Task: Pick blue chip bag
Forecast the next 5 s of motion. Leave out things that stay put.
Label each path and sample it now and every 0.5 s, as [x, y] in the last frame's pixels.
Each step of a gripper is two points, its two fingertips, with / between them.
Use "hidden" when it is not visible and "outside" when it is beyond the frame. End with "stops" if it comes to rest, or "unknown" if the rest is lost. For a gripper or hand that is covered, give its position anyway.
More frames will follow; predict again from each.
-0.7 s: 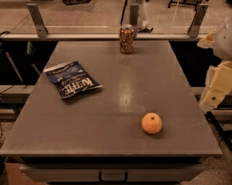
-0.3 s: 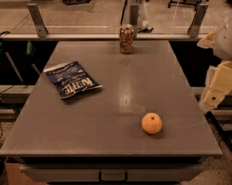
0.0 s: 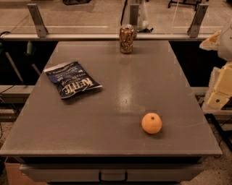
blue chip bag: [71, 79] [71, 79] [71, 79] [71, 79] [71, 79] [71, 79] [71, 79] [71, 79] [71, 79] [69, 79] [65, 77]
robot gripper: [208, 111]/[201, 46] [183, 112]/[182, 52] [154, 109]/[159, 52] [124, 102]/[134, 49] [103, 98]/[118, 48] [88, 94]/[107, 49] [72, 97]/[95, 54] [59, 103]/[84, 63] [57, 104]/[81, 69] [59, 99]/[78, 74] [65, 91]/[71, 82]

